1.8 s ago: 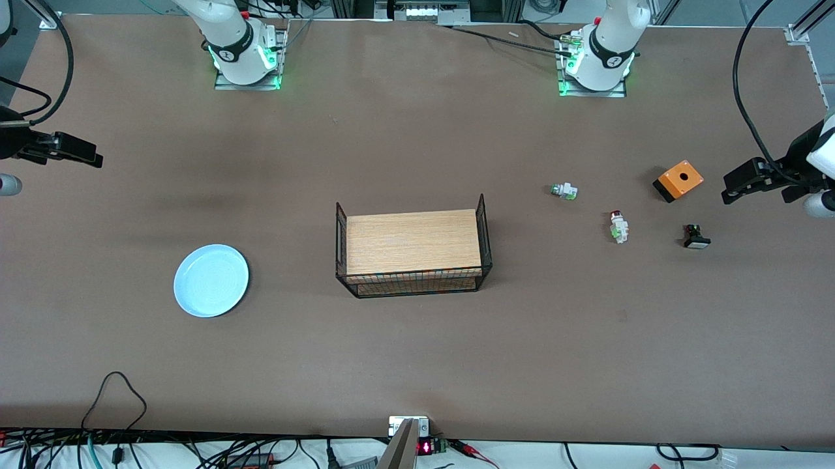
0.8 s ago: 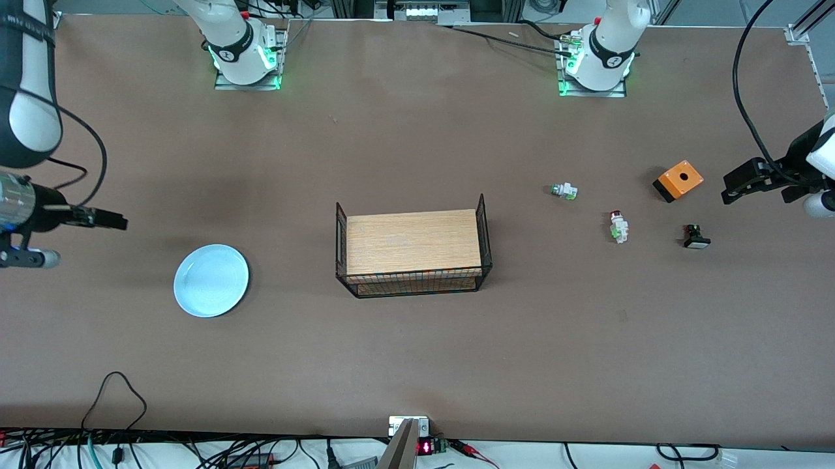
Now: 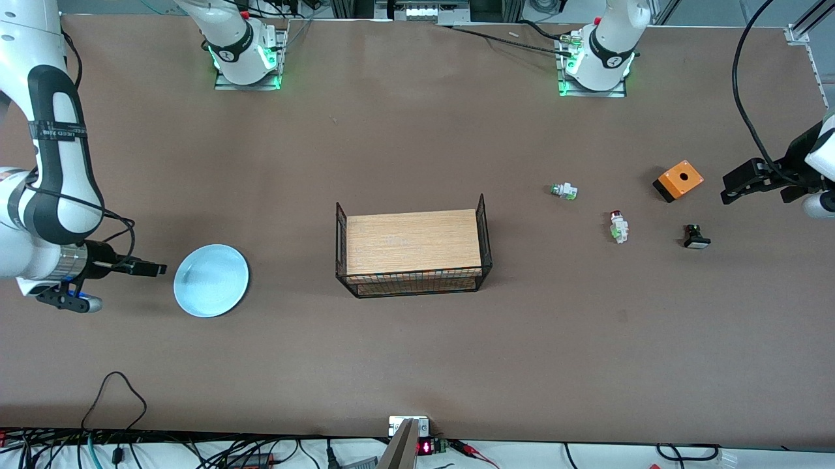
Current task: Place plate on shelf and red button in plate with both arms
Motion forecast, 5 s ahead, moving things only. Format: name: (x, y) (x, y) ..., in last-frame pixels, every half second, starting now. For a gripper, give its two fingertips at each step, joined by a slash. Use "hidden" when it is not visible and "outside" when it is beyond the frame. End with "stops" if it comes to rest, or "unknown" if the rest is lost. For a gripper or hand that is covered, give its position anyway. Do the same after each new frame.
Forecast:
light blue plate: (211, 280) (211, 280) (211, 280) (211, 280) (212, 264) (212, 243) (213, 223) (275, 199) (344, 192) (372, 204) (395, 217)
red button with white body: (618, 227) (618, 227) (618, 227) (618, 227) (618, 227) (618, 227) (618, 227) (618, 227) (618, 227) (652, 215) (690, 201)
robot's left gripper: (725, 200)/(780, 199) (722, 201)/(777, 200) (678, 222)/(727, 222) (637, 245)/(679, 247) (615, 241)/(651, 242) (611, 235)/(645, 235) (607, 230)/(640, 230) (599, 229)/(629, 229) (606, 231)/(618, 231) (634, 226)/(647, 226) (678, 200)/(694, 200)
robot's right gripper: (131, 260)/(162, 269) (159, 269)/(183, 279) (166, 278)/(189, 285) (174, 281)/(187, 285) (182, 277)/(183, 277) (169, 253)/(170, 253) (171, 214)/(172, 214) (228, 186)/(229, 186) (303, 177)/(304, 178) (333, 186)/(335, 186) (354, 204)/(356, 204)

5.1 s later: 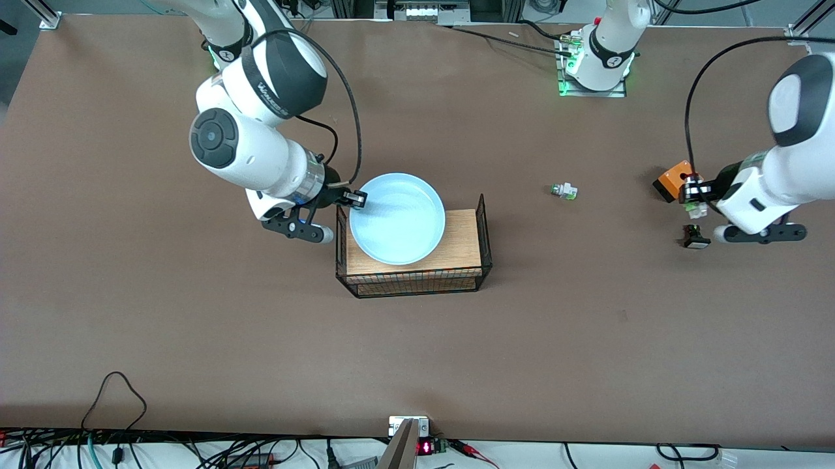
light blue plate: (398, 219) (403, 226) (417, 232) (422, 235) (428, 236) stops
red button with white body: (694, 199) (714, 200) (714, 202) (712, 203) (712, 203) (711, 203) (711, 203) (711, 203) (711, 203) (707, 203) (687, 202)
robot's left gripper: (681, 199)/(697, 198) (700, 199)/(717, 198) (698, 202)/(715, 201) (697, 202)/(715, 201) (697, 202)/(714, 202) (696, 202)/(713, 202) (695, 202)/(713, 202) (695, 202)/(713, 202) (695, 202)/(712, 201) (691, 202)/(708, 202) (682, 201)/(699, 201)
robot's right gripper: (356, 205)/(357, 205) (364, 214)/(365, 214) (378, 219)/(379, 219) (383, 223)/(384, 223) (388, 226)/(393, 227) (380, 228)/(401, 233) (380, 234)/(414, 242) (323, 211)/(362, 222) (202, 221)/(248, 221) (127, 199)/(179, 191) (114, 190)/(165, 182)

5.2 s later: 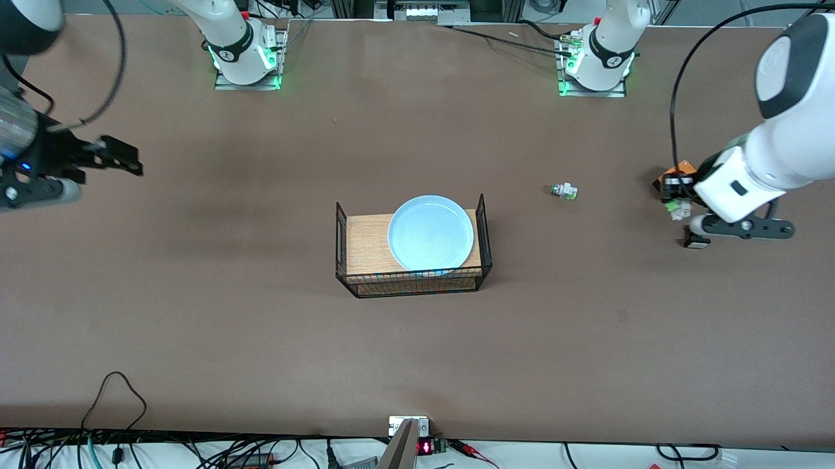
red button with white body: (677, 201) (619, 190) hidden hidden hidden hidden hidden hidden (437, 231) stops
robot's left gripper: (664, 199)/(681, 200) (604, 186)/(621, 189) (501, 171)/(517, 176) (443, 208)/(458, 211) (433, 221)/(448, 224) (426, 227)/(439, 230) (417, 230)/(444, 237) (424, 234)/(466, 242) (515, 223)/(565, 224) (658, 242)/(708, 231) (692, 234)/(742, 227)
robot's right gripper: (87, 179)/(140, 171) (58, 129)/(113, 122) (53, 145)/(109, 140) (23, 132)/(83, 131) (16, 115)/(75, 116) (29, 128)/(85, 132) (21, 131)/(77, 137) (16, 131)/(73, 137) stops

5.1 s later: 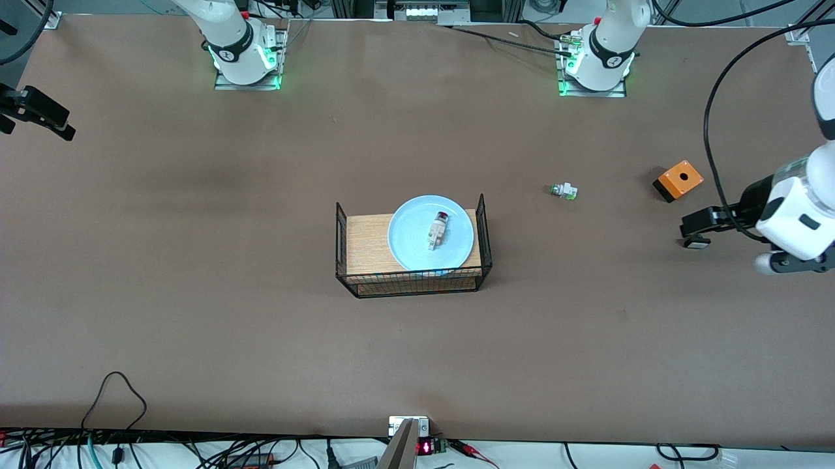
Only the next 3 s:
robot's left gripper: (683, 232)/(734, 227) (673, 233)/(723, 230) (683, 225)/(731, 223) (694, 225)/(742, 221) (709, 208)/(761, 209) (709, 206)/(761, 205) (707, 193)/(759, 192)
robot's right gripper: (13, 129)/(70, 136) (12, 128)/(69, 135) (28, 130)/(82, 135) (50, 131)/(103, 135) (55, 133)/(107, 137) (48, 133)/(100, 137) (63, 140)/(115, 142)

